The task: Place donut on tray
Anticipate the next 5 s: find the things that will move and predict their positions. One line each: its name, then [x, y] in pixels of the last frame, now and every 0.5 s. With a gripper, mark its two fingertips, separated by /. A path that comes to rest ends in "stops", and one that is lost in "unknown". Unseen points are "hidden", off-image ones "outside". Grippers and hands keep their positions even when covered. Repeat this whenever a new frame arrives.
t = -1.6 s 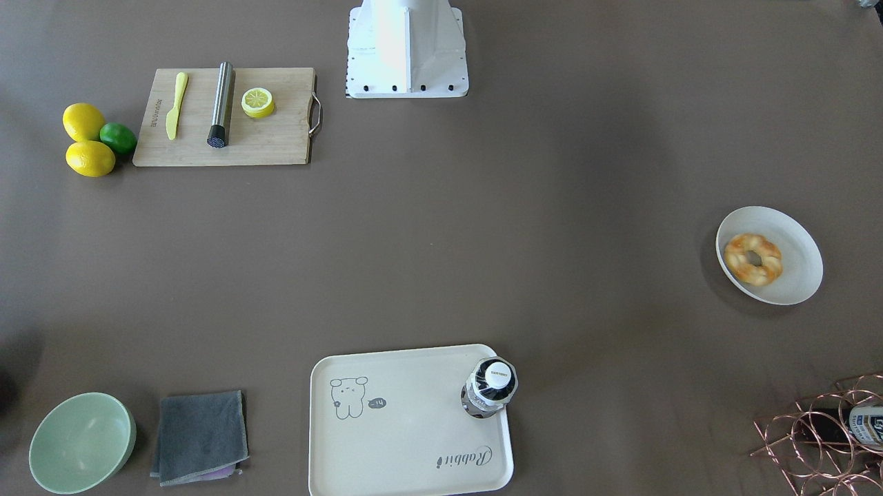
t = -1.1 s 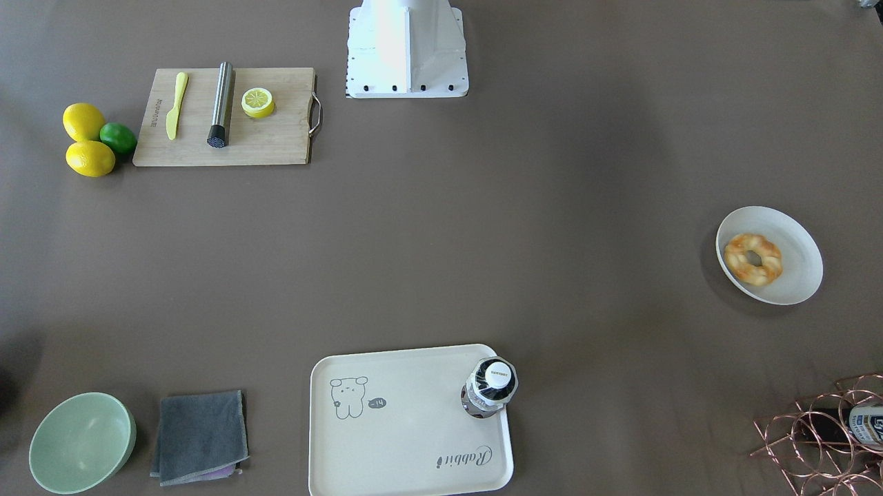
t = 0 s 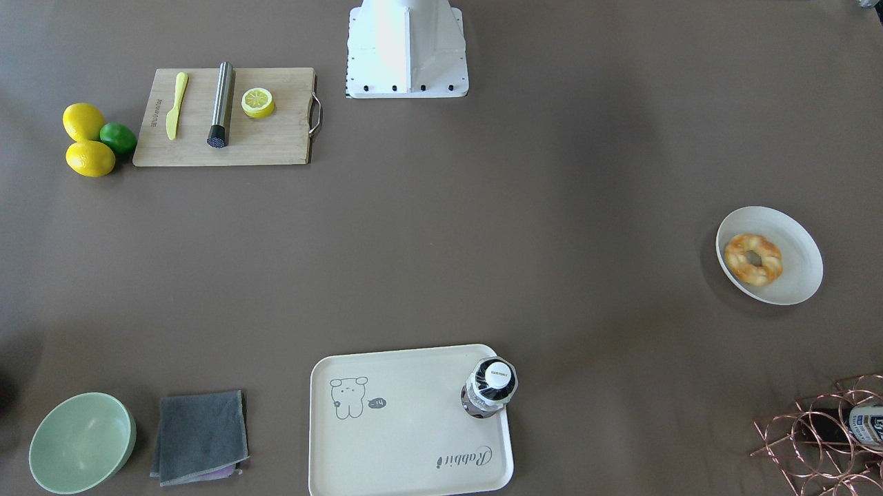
white plate: [770, 255] [770, 255] [770, 255] [770, 255] [770, 255] [770, 255] [761, 252] [751, 248] [740, 245] [679, 229] [579, 212]
golden donut: [753, 259] [753, 259] [753, 259] [753, 259] [753, 259] [753, 259] [743, 256] [733, 253] [721, 249] [657, 235] [559, 221]
robot's left gripper: outside outside outside outside/[863, 204] [829, 250]/[784, 243] [821, 251]/[778, 243] [818, 250]/[780, 244] [799, 250]/[791, 249] [783, 250]/[781, 250] [700, 218]/[699, 217] [581, 190]/[580, 190]
robot's right gripper: outside outside outside outside outside outside outside outside outside outside [33, 184]/outside

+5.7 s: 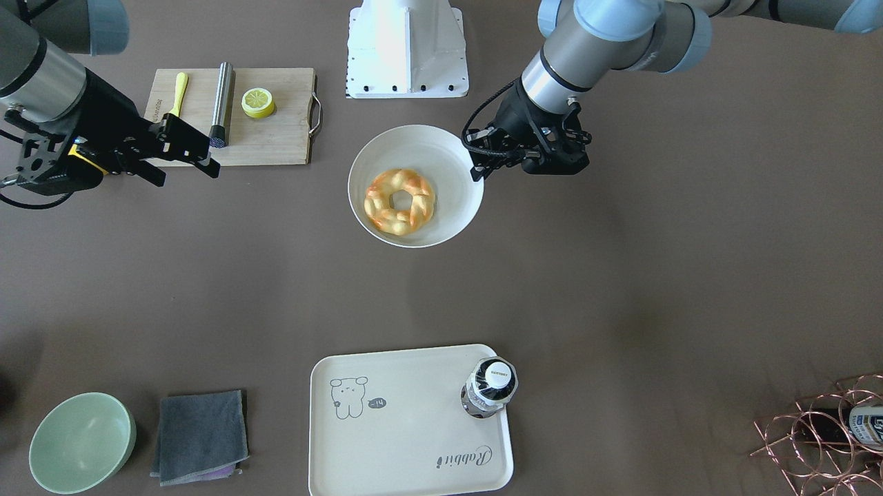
white plate: [415, 186] [392, 183] [369, 179] [347, 177] [344, 180] [345, 179] [346, 177] [347, 225] [348, 302] [352, 372] [365, 420]
golden donut: [399, 201] [376, 198] [353, 195] [332, 192] [329, 196] [330, 195] [333, 192] [334, 237] [333, 310] [335, 376] [345, 422]
robot's left gripper: [474, 175]/[472, 175] [429, 168]/[426, 168] [410, 163]/[408, 163] [405, 161]/[403, 161] [409, 166]/[407, 166] [409, 167]/[407, 167] [411, 169]/[408, 169] [441, 174]/[409, 175] [502, 163]/[455, 167] [537, 152]/[492, 156] [563, 151]/[520, 156]
robot's right gripper: [221, 172]/[171, 181] [278, 168]/[227, 175] [295, 167]/[245, 173] [296, 167]/[253, 172] [297, 168]/[263, 172] [297, 168]/[275, 171] [291, 168]/[289, 168] [290, 169]/[288, 169] [279, 237]/[277, 237] [325, 348]/[323, 347] [369, 369]/[368, 367]

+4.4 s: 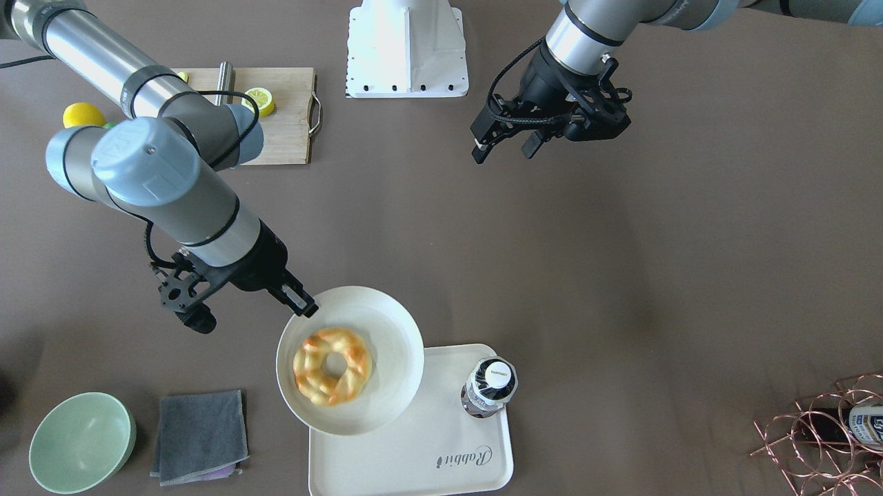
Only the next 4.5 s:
white plate: [349, 361] [362, 409] [378, 429] [387, 434] stops
golden donut: [333, 365] [343, 411] [359, 430] [370, 437] stops
robot's left gripper: [529, 153]/[484, 157] [560, 151]/[517, 156] [565, 150]/[523, 155] [576, 151]/[532, 156] [666, 160]/[611, 158] [785, 165]/[726, 157] [880, 150]/[822, 139] outside outside outside
robot's right gripper: [318, 329]/[317, 327] [360, 370]/[359, 368] [370, 380]/[367, 374] [385, 376]/[362, 340] [297, 329]/[246, 305] [117, 271]/[51, 267] outside outside outside outside

